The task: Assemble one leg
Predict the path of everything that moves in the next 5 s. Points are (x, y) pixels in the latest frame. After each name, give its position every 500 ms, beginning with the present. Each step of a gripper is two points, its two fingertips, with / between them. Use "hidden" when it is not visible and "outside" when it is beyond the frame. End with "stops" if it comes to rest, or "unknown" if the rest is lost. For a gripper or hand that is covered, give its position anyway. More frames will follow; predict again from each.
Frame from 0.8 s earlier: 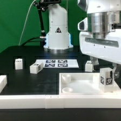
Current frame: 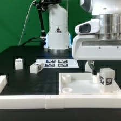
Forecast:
gripper: (97, 74)/(120, 75) (97, 76)/(119, 74) (99, 76)/(115, 74) (102, 76)/(112, 75) (101, 75)/(111, 76) (102, 74)/(109, 76) (102, 73)/(111, 77) (98, 73)/(119, 77) (97, 75)/(120, 75) (97, 73)/(118, 72) (103, 73)/(112, 73)

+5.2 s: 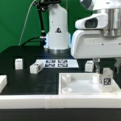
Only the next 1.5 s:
white table leg with tags: (106, 80) (104, 80) (102, 80) (100, 80)
white square tabletop: (87, 85) (85, 85) (83, 85) (82, 85)
gripper: (102, 73)/(112, 73) (100, 74)/(111, 74) (95, 72)/(105, 74) (90, 72)/(108, 76)

